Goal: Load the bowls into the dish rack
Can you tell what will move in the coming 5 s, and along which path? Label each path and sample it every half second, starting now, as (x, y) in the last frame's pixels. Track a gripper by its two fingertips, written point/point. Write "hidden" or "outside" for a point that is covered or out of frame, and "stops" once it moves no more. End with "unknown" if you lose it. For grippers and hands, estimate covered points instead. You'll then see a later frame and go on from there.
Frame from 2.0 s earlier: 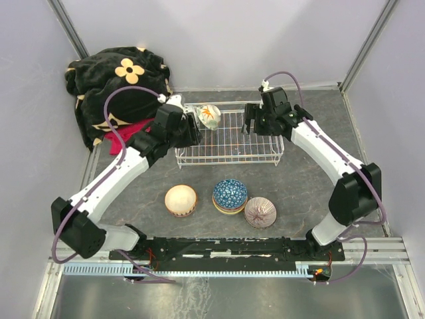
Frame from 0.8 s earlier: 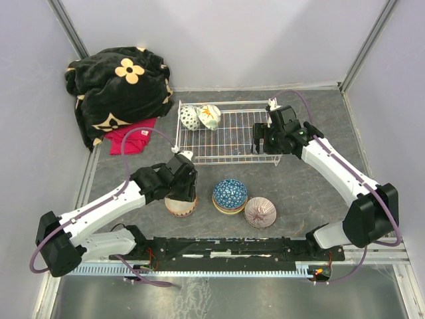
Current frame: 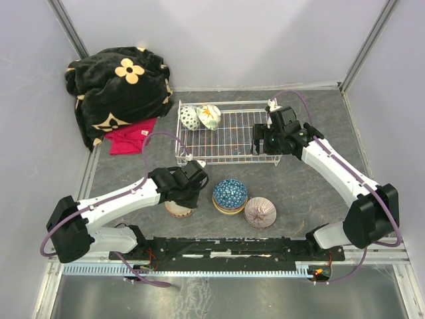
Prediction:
cream bowl with dark stripes: (181, 200) (185, 188) (226, 137) (236, 117) (244, 103) (243, 113) (239, 115) (237, 114) (237, 112) (245, 114) (248, 115)
white wire dish rack: (230, 134) (230, 134) (230, 134) (230, 134) (230, 134) (227, 132) (223, 131) (219, 131) (220, 131) (237, 132) (238, 132)
white bowl with dark dots: (189, 118) (189, 118) hidden hidden hidden (185, 116) (182, 115) (179, 115) (180, 115) hidden hidden
white bowl with orange flower: (209, 116) (209, 116) hidden hidden (209, 116) hidden hidden (200, 115) (201, 115) (216, 116) (217, 116)
robot's left gripper: (194, 206)/(194, 206) (199, 186)/(199, 186) (238, 135)/(238, 135) (256, 109)/(256, 109) (252, 100)/(252, 100) (250, 114)/(250, 114) (245, 112)/(245, 112) (243, 110)/(243, 110) (243, 109)/(243, 109) (250, 111)/(250, 111) (254, 110)/(254, 110)
robot's right gripper: (252, 151)/(271, 151) (252, 151)/(271, 151) (263, 129)/(283, 131) (268, 119)/(286, 122) (262, 117)/(279, 121) (261, 116)/(274, 119) (254, 114)/(264, 117) (254, 119)/(267, 121) (269, 123)/(274, 123) (286, 125)/(295, 126) (275, 104)/(292, 107)

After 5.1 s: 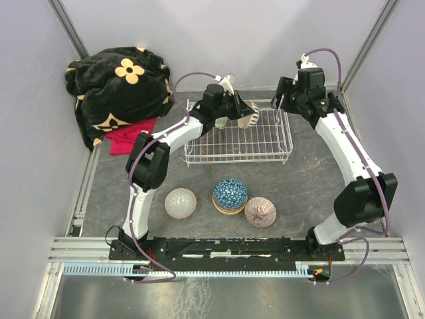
robot's left gripper: (254, 111)/(254, 111) (252, 110)/(252, 110) (252, 112)/(252, 112) (253, 112)/(253, 112) (250, 112)/(250, 112) (247, 112)/(247, 112) (245, 112)/(245, 112) (242, 111)/(242, 111) (248, 112)/(248, 112) stops
robot's right gripper: (272, 102)/(288, 106) (260, 118)/(268, 121) stops

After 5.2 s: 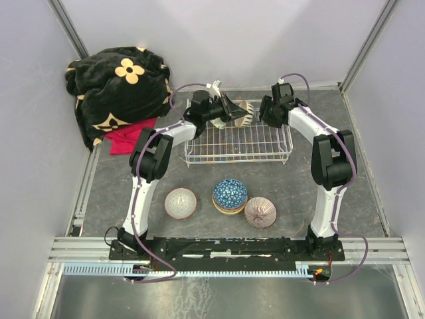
cream bowl with dark stripes: (244, 114) (242, 113) (236, 112) (234, 113) (232, 113) (234, 113) (239, 112) (243, 112) (245, 111) (248, 112) (250, 113)
robot's left gripper: (246, 113)/(247, 113) (244, 112)/(244, 111) (239, 110)/(240, 110) (235, 107)/(235, 107) (233, 107)/(233, 107) (236, 105)/(236, 105) (245, 106)/(245, 106) (246, 105)/(246, 105) (248, 105)/(248, 105) (254, 104)/(254, 104) (260, 110)/(260, 110)
robot's right gripper: (257, 120)/(269, 124) (253, 117)/(266, 121) (251, 114)/(260, 117) (250, 113)/(259, 116) (249, 113)/(259, 117) (249, 114)/(259, 118) (251, 113)/(261, 117) (253, 114)/(263, 117) (255, 110)/(266, 114) (260, 106)/(271, 110) (260, 104)/(271, 109)

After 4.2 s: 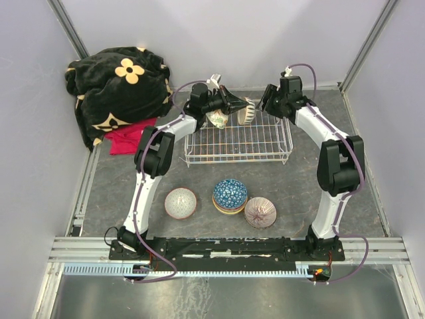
cream bowl with dark stripes: (246, 111) (249, 112) (252, 113) (254, 114) (248, 114) (243, 114) stops
robot's left gripper: (250, 104)/(250, 104) (259, 108)/(259, 108) (257, 109)/(257, 109) (252, 108)/(252, 108) (242, 107)/(242, 107) (232, 109)/(232, 109) stops
robot's right gripper: (257, 108)/(267, 112) (261, 105)/(272, 109) (260, 105)/(271, 109) (259, 106)/(270, 110) (259, 106)/(270, 110) (255, 109)/(266, 113) (248, 111)/(261, 117) (244, 107)/(257, 114) (242, 105)/(254, 113) stops

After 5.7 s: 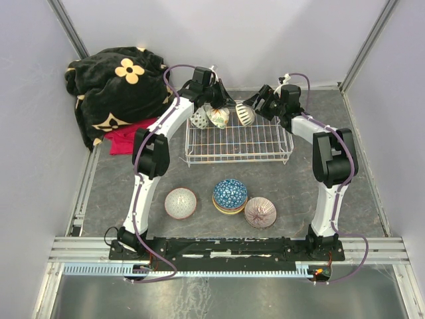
robot's left gripper: (237, 105)/(237, 105) (241, 103)/(241, 103) (247, 104)/(247, 104) (243, 100)/(243, 100) (228, 96)/(231, 95) (204, 108)/(209, 103) (195, 109)/(201, 104) stops
robot's right gripper: (244, 104)/(254, 111) (246, 104)/(253, 108) (242, 110)/(248, 113) (243, 111)/(252, 115) (238, 117)/(258, 113) (236, 127)/(253, 115) (227, 128)/(242, 114) (231, 128)/(245, 114) (237, 123)/(250, 113) (239, 119)/(251, 112) (240, 118)/(252, 111)

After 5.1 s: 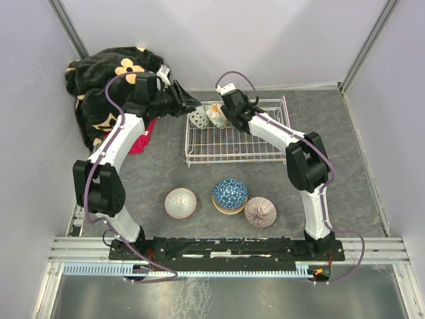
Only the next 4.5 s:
robot's left gripper: (196, 108)/(201, 104) (196, 109)/(201, 104) (196, 108)/(201, 104) (196, 108)/(201, 105) (197, 109)/(202, 106) (241, 102)/(251, 102) (251, 126)/(260, 131) (251, 116)/(260, 121) (253, 123)/(256, 125) (257, 121)/(257, 121)
robot's right gripper: (240, 118)/(252, 112) (241, 117)/(253, 111) (241, 115)/(252, 109) (240, 104)/(241, 104) (238, 109)/(242, 107) (290, 97)/(302, 98) (293, 120)/(305, 123) (289, 125)/(298, 128) (286, 134)/(291, 135) (285, 137)/(289, 138)

